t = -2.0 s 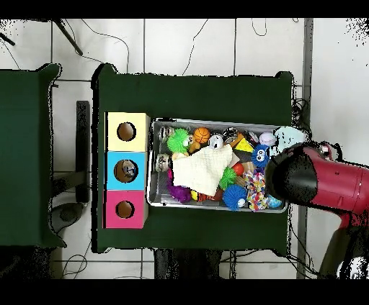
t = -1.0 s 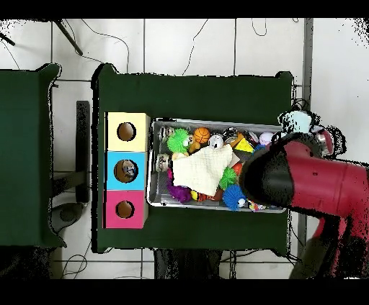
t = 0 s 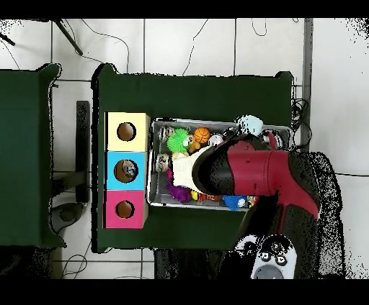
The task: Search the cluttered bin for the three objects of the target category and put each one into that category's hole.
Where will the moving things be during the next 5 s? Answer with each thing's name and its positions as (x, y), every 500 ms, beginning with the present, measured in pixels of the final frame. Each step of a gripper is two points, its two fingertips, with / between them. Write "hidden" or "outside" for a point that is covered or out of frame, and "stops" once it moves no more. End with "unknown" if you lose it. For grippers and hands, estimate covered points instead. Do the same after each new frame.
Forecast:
light blue cloth: (249, 131) (243, 139) (233, 141) (231, 142) (226, 147) (226, 148) (225, 149) stops
gripper: (266, 136)/(272, 134) (255, 145)/(262, 144) (238, 146)/(244, 145) (240, 148)/(246, 147) (238, 153)/(247, 151) (239, 156)/(251, 155) (258, 153)/(270, 153) (281, 147)/(295, 148) (279, 158)/(291, 162) (255, 159)/(267, 162) (254, 160)/(266, 163)

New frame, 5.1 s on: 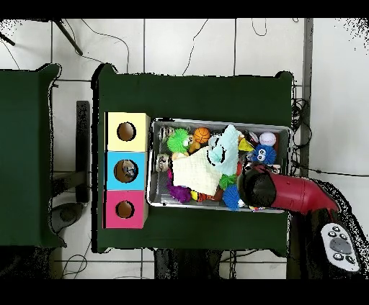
gripper: (255, 162)/(267, 164) (257, 173)/(268, 175) (249, 168)/(260, 169) (247, 165)/(258, 166) (249, 161)/(261, 162) (255, 152)/(267, 154) (246, 147)/(258, 148) (234, 142)/(245, 143) (245, 144)/(257, 145) (261, 148)/(272, 150) (254, 151)/(266, 152)

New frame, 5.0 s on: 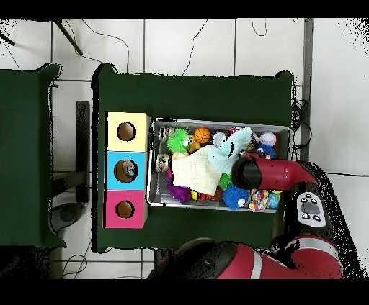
light blue cloth: (230, 151) (226, 148) (219, 146) (219, 146) (223, 148) (226, 150) stops
gripper: (254, 151)/(265, 152) (246, 148)/(257, 149) (232, 146)/(243, 147) (233, 151)/(244, 153) (242, 152)/(253, 154) (244, 154)/(255, 156) (251, 164)/(262, 166) (260, 171)/(271, 173) (260, 171)/(271, 173) (260, 170)/(272, 172) (265, 170)/(275, 172)

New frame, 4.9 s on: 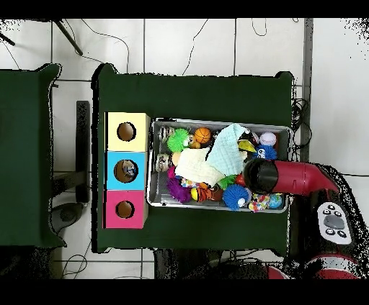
gripper: (265, 170)/(275, 172) (268, 169)/(274, 170) (272, 169)/(278, 169) (283, 162)/(290, 163) (271, 146)/(278, 147) (239, 138)/(245, 139) (210, 137)/(216, 138) (190, 136)/(196, 137) (175, 135)/(181, 135) (164, 138)/(170, 138) (153, 148)/(158, 148)

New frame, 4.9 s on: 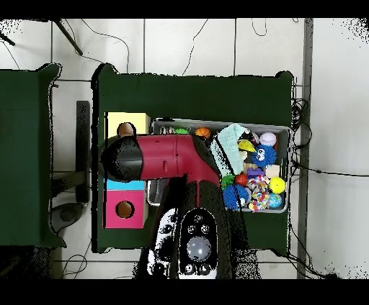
gripper: (157, 144)/(163, 144) (146, 152)/(151, 152) (131, 156)/(136, 156) (132, 152)/(137, 153) (147, 137)/(153, 138) (158, 149)/(163, 151) (154, 163)/(159, 164) (140, 177)/(145, 177) (140, 173)/(144, 174) (144, 158)/(147, 159) (144, 155)/(144, 155)

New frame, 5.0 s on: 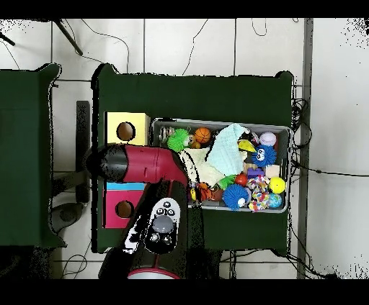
gripper: (144, 155)/(144, 155) (144, 155)/(144, 155) (159, 165)/(159, 165) (233, 162)/(233, 162) (350, 181)/(350, 181) (365, 184)/(365, 184) (345, 171)/(345, 171) (326, 163)/(326, 163) (313, 161)/(313, 161) (286, 158)/(286, 158) (275, 163)/(275, 163)

